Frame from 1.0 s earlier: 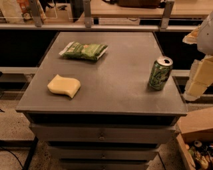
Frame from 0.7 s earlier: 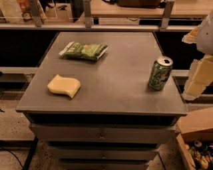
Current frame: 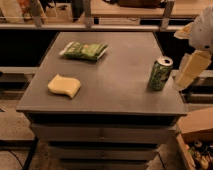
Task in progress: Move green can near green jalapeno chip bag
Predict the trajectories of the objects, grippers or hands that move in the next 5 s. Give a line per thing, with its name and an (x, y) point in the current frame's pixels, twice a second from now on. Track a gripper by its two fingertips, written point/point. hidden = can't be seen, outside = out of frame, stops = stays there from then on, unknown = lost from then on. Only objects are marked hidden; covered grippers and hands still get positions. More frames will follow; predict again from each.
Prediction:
green soda can: (160, 73) (160, 73) (160, 73) (161, 73) (161, 74) (160, 72) (156, 69) (152, 65) (138, 56) (124, 52) (111, 47)
robot gripper: (177, 88)/(175, 35) (168, 84)/(169, 38) (162, 82)/(164, 42) (158, 79)/(161, 48) (157, 76)/(160, 54) (155, 73)/(157, 57) (150, 69)/(151, 53) (145, 66)/(145, 50) (132, 56)/(131, 41) (118, 51)/(117, 36) (103, 46)/(104, 32)

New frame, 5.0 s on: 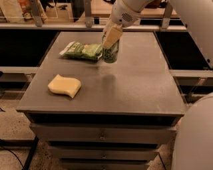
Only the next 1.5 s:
green soda can: (111, 47) (108, 49) (105, 50) (103, 51)
robot gripper: (103, 46)/(104, 32) (101, 48)/(102, 33) (98, 49)/(100, 35) (96, 49)/(98, 37)

